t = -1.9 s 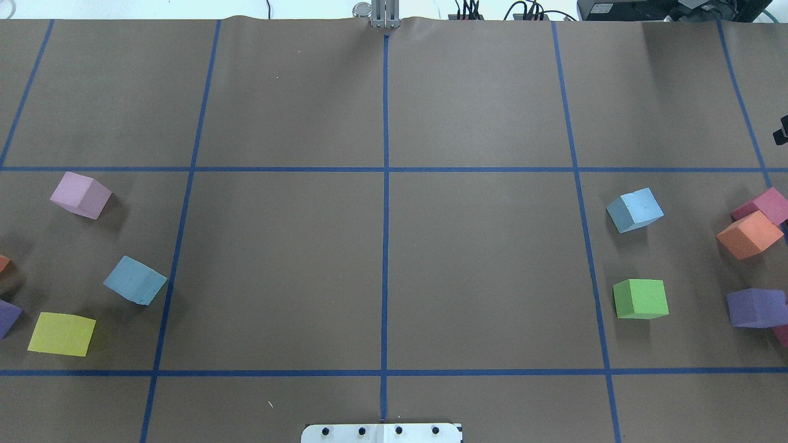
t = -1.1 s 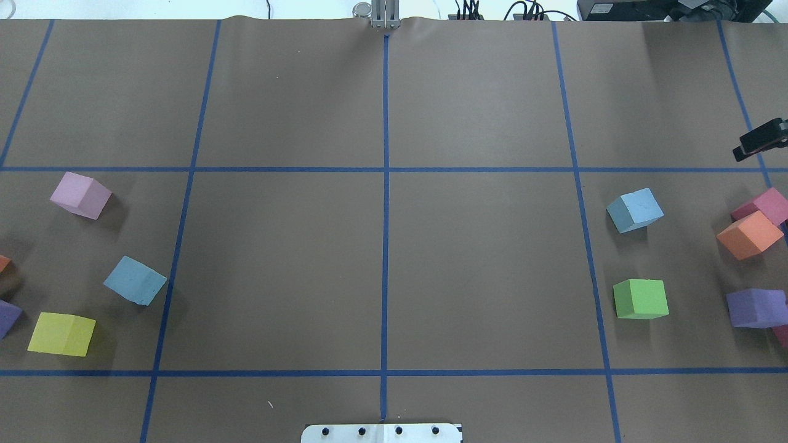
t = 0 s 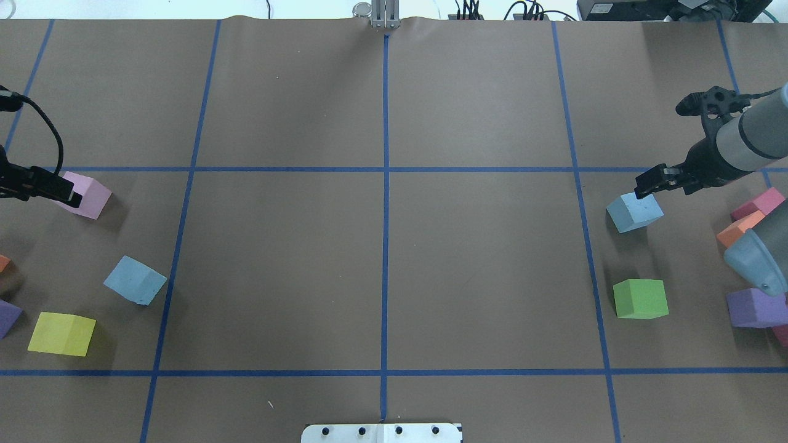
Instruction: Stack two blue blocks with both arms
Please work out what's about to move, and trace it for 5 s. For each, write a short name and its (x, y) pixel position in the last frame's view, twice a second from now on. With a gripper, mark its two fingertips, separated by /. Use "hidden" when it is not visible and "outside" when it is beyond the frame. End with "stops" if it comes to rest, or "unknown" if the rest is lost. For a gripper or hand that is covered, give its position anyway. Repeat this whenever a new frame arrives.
light blue block: (634, 210) (634, 210) (634, 210) (634, 210) (634, 210) (634, 210) (634, 210) (634, 210) (631, 209) (618, 203) (592, 196)
robot's left gripper: (29, 196)/(77, 203) (61, 225)/(107, 232) (67, 230)/(114, 237) (71, 233)/(117, 240) (76, 240)/(123, 246) (83, 246)/(130, 253) (90, 252)/(136, 262) (94, 256)/(140, 269) (94, 259)/(138, 275) (105, 262)/(148, 280) (106, 259)/(147, 280)
robot's right gripper: (638, 194)/(683, 189) (625, 193)/(667, 187) (610, 195)/(652, 189) (609, 199)/(650, 191) (615, 204)/(655, 194) (619, 207)/(659, 196) (617, 211)/(656, 200) (616, 214)/(651, 204) (617, 213)/(643, 206) (603, 206)/(628, 198) (576, 193)/(603, 187)

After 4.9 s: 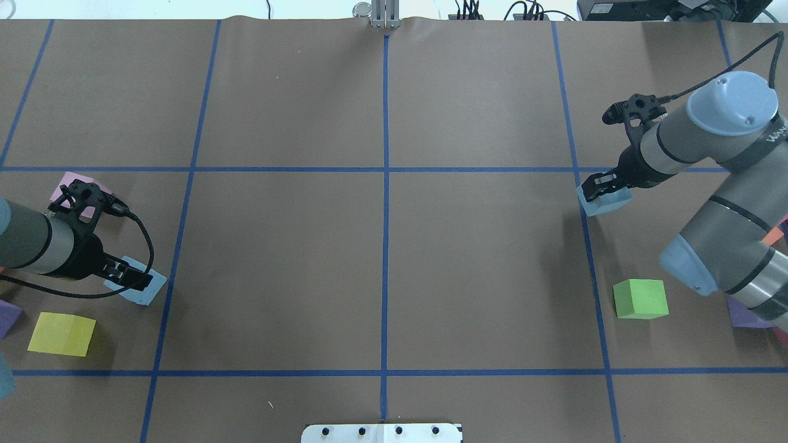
light blue block: (603, 196) (563, 198) (523, 202) (483, 211) (461, 217) (441, 225) (425, 222) (408, 219) (404, 211) (392, 206) (386, 206)
light blue block: (135, 281) (135, 281) (135, 281) (135, 281) (134, 280) (133, 277) (148, 266) (163, 255) (186, 235) (200, 227) (213, 220)
robot's left gripper: (107, 260)/(148, 280) (106, 258)/(145, 281) (111, 255)/(149, 278) (114, 256)/(152, 277) (118, 261)/(153, 276) (121, 265)/(151, 276) (134, 273)/(159, 280) (148, 249)/(174, 254) (176, 223)/(203, 228) (190, 215)/(218, 219) (196, 212)/(224, 216)
robot's right gripper: (588, 197)/(614, 190) (546, 192)/(574, 187) (505, 203)/(534, 199) (467, 209)/(497, 207) (444, 214)/(475, 215) (427, 223)/(457, 224) (409, 226)/(440, 227) (391, 219)/(422, 220) (389, 209)/(420, 208) (377, 205)/(408, 204) (370, 205)/(402, 204)

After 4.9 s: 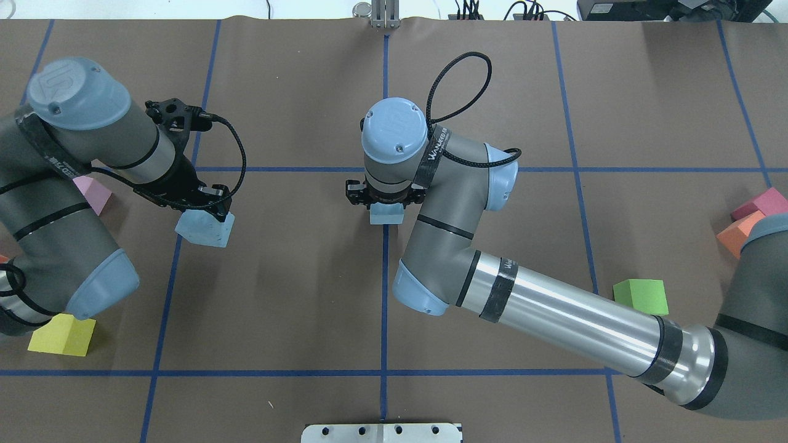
light blue block: (206, 224) (230, 212) (255, 199) (291, 187) (337, 175) (367, 182) (375, 189) stops
robot's left gripper: (195, 213)/(222, 217) (203, 209)/(231, 212) (234, 193)/(262, 195) (278, 173)/(307, 172) (324, 165)/(353, 163) (354, 175)/(383, 173) (360, 182)/(388, 180) (361, 185)/(390, 184) (361, 184)/(395, 182) (355, 179)/(399, 177) (333, 150)/(382, 149)
robot's right gripper: (372, 205)/(403, 204) (363, 201)/(407, 201) (397, 177)/(444, 178) (435, 153)/(481, 153) (448, 148)/(494, 146) (451, 148)/(496, 146) (453, 149)/(498, 147) (453, 149)/(498, 147) (454, 150)/(499, 148) (453, 150)/(498, 148) (477, 145)/(522, 140)

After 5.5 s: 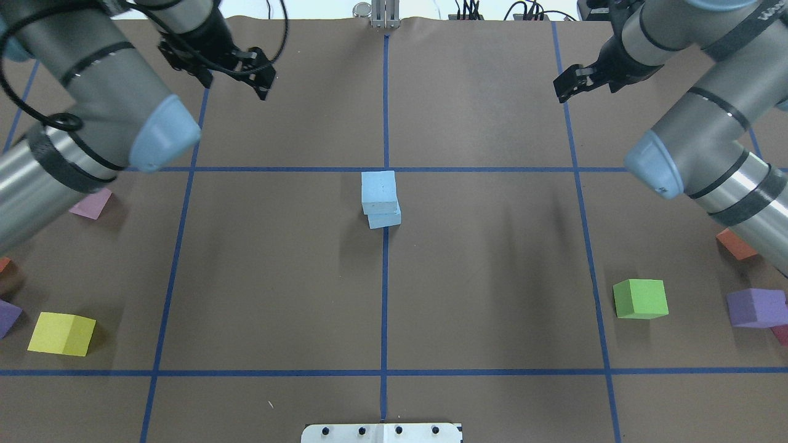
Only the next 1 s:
robot's left gripper: (210, 83)/(261, 95) (37, 36)/(85, 58) outside
robot's right gripper: (563, 98)/(610, 88) (658, 96)/(709, 92) (785, 136)/outside

